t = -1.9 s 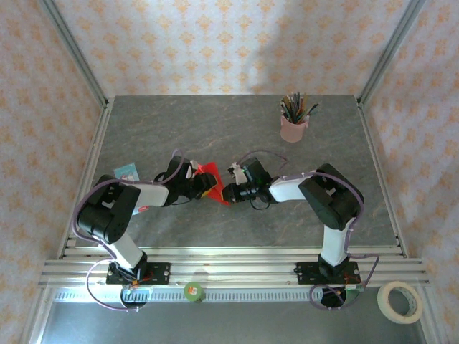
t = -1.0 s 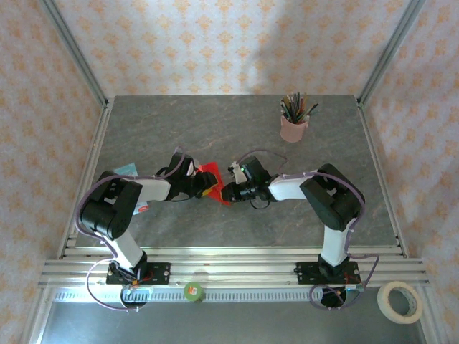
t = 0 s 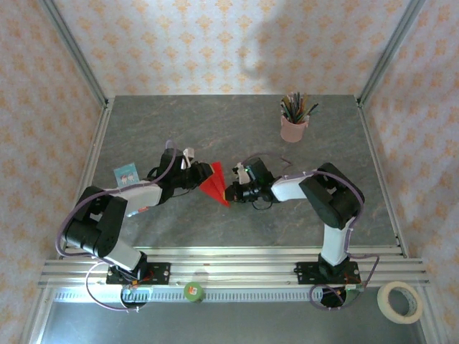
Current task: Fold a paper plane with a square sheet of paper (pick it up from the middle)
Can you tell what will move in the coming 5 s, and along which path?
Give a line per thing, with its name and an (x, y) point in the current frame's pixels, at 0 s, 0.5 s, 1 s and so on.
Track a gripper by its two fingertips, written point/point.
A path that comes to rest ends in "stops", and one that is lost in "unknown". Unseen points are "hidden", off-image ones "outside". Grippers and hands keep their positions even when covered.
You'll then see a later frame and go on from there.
robot's left gripper: (211, 173)/(214, 171) (218, 180)/(219, 179) (222, 180)/(222, 179) stops
robot's right gripper: (224, 198)/(224, 198) (225, 198)/(226, 198) (226, 198)/(227, 198) (226, 198)/(228, 199) (227, 199)/(229, 200) (228, 199)/(229, 200) (228, 199)/(229, 200) (228, 199)/(229, 200) (229, 198)/(232, 198) (227, 190)/(230, 191) (222, 195)/(224, 195)

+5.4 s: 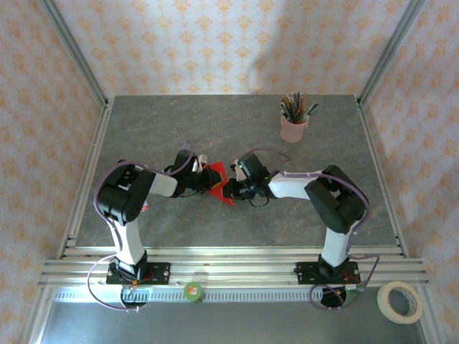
robot's left gripper: (222, 181)/(223, 180) (222, 181)/(223, 179) (223, 181)/(225, 179) (223, 181)/(224, 180) (222, 181)/(224, 179) (222, 182)/(224, 180) (220, 172)/(222, 170) (224, 180)/(226, 178) (222, 180)/(225, 179) (212, 170)/(214, 169) (206, 162)/(208, 160)
robot's right gripper: (223, 195)/(225, 195) (224, 197)/(226, 197) (226, 198)/(227, 198) (234, 206)/(236, 206) (230, 193)/(232, 193) (225, 195)/(227, 195) (228, 197)/(230, 197) (232, 198)/(234, 198) stops

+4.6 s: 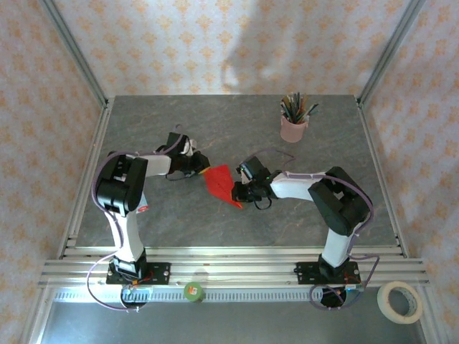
red folded paper: (220, 184) (221, 184) (222, 184) (223, 184) (223, 183) (223, 182) (223, 182) (223, 182) (222, 171) (215, 155) (216, 151)
robot's left gripper: (207, 167)/(209, 165) (213, 164)/(215, 163) (222, 178)/(223, 178) (222, 177)/(223, 177) (222, 177)/(223, 177) (222, 177)/(224, 176) (210, 155)/(219, 150) (189, 174)/(204, 162) (194, 169)/(207, 158) (209, 160)/(217, 155) (219, 163)/(223, 162)
robot's right gripper: (236, 199)/(237, 199) (235, 198)/(236, 198) (235, 198)/(236, 198) (231, 191)/(231, 191) (236, 199)/(236, 199) (248, 213)/(249, 214) (239, 179)/(245, 181) (228, 178)/(233, 179) (228, 171)/(228, 171) (225, 149)/(225, 149) (224, 148)/(224, 148)

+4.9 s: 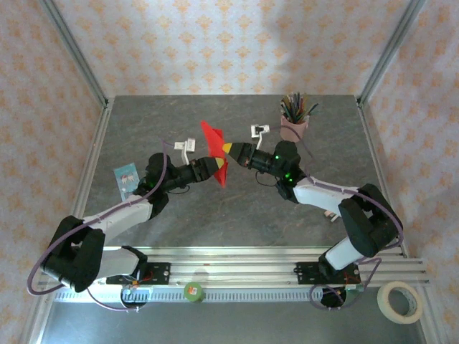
red folded paper: (217, 150) (214, 151) (216, 153) (208, 149) (201, 146) (208, 153) (221, 163) (225, 165) (232, 168) (234, 171) (233, 175)
robot's left gripper: (218, 163)/(223, 161) (218, 160)/(221, 160) (219, 161)/(220, 161) (215, 155)/(216, 155) (209, 154)/(210, 154) (207, 165)/(208, 166) (217, 173)/(218, 174) (217, 175)/(221, 177) (225, 175)/(232, 177) (236, 184)/(247, 187) (218, 179)/(229, 177)
robot's right gripper: (223, 147)/(223, 147) (224, 149)/(224, 149) (225, 149)/(226, 150) (244, 143)/(250, 148) (264, 145)/(276, 151) (282, 148)/(294, 156) (285, 153)/(296, 162) (283, 154)/(294, 163) (282, 155)/(293, 164) stops

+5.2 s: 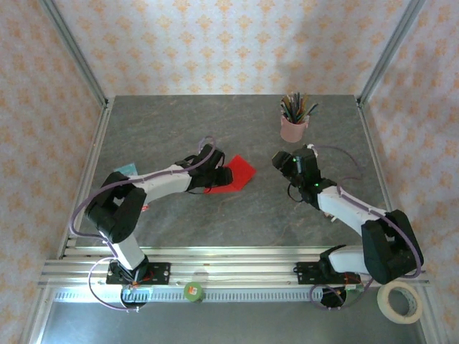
robot's left gripper: (218, 179)/(229, 177) (215, 177)/(224, 175) (216, 178)/(222, 175) (216, 179)/(219, 177) (219, 172)/(222, 170) (218, 174)/(221, 172) (213, 174)/(217, 172) stops
robot's right gripper: (278, 157)/(289, 166) (268, 162)/(277, 170) (251, 174)/(260, 180) (230, 177)/(231, 178) (231, 180)/(232, 181) (230, 179)/(233, 180) (243, 178)/(249, 183) (236, 179)/(241, 183) (232, 182)/(235, 186) (230, 179)/(232, 181) (230, 178)/(231, 180)

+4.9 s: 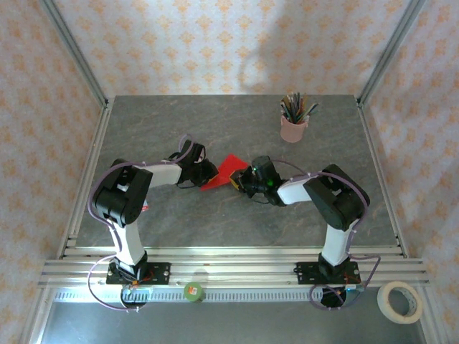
red folded paper: (227, 172) (228, 172) (238, 172) (243, 172) (244, 173) (244, 174) (244, 175) stops
robot's left gripper: (214, 176)/(217, 174) (212, 176)/(216, 173) (214, 178)/(226, 175) (223, 179)/(237, 185) (233, 183)/(241, 192) (235, 185)/(240, 194) (234, 185)/(237, 189) (237, 188)/(238, 190) (238, 194)/(239, 196) (238, 191)/(239, 192) (239, 191)/(239, 191)
robot's right gripper: (230, 178)/(232, 180) (232, 179)/(232, 179) (246, 182)/(246, 182) (250, 182)/(250, 182) (250, 182)/(250, 182) (250, 181)/(250, 181) (250, 181)/(250, 181) (254, 175)/(258, 182) (261, 172)/(266, 180) (266, 172)/(272, 181) (262, 173)/(273, 181)

